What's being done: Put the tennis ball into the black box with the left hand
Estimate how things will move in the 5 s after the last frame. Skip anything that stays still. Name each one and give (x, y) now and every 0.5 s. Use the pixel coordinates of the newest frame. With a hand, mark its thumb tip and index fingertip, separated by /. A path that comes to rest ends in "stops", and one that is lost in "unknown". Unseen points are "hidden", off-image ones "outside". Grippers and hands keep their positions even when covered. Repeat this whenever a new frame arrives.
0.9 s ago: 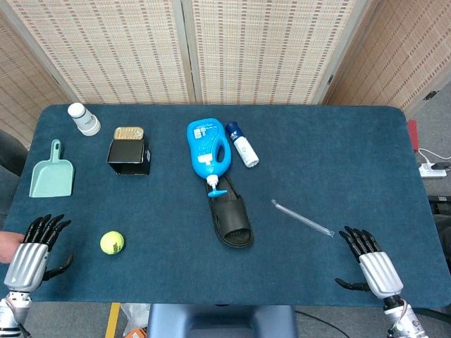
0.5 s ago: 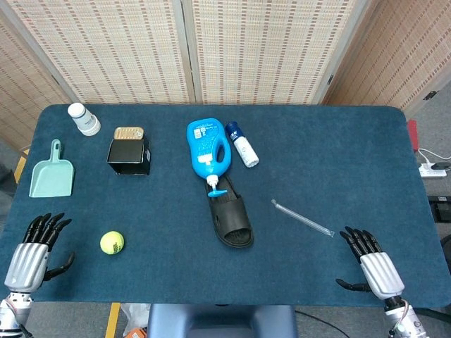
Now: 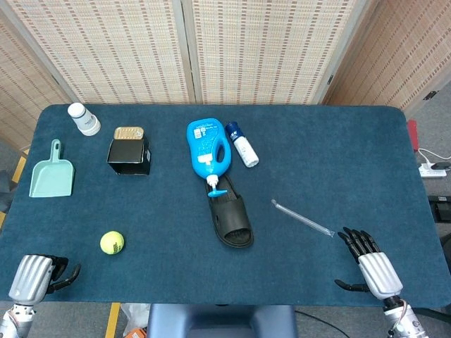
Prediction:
yellow tennis ball: (112, 242) (112, 242) (112, 242) (113, 240) (116, 228) (122, 211) (130, 190) (134, 174) hidden hidden hidden
left hand: (80, 265)/(67, 261) (105, 285)/(105, 281) (127, 273)/(127, 268) (131, 261)/(130, 257) (128, 248)/(127, 244) (130, 229)/(128, 224) (137, 204)/(136, 199) (143, 192)/(142, 186) (150, 187)/(145, 172) (152, 186)/(146, 165) (152, 190)/(147, 169)

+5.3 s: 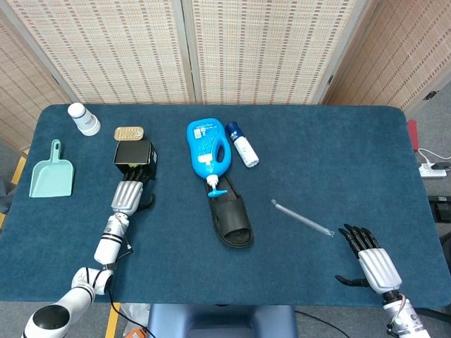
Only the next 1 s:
left hand: (154, 194)/(149, 170) (142, 198)/(141, 179) (119, 211)/(118, 200)

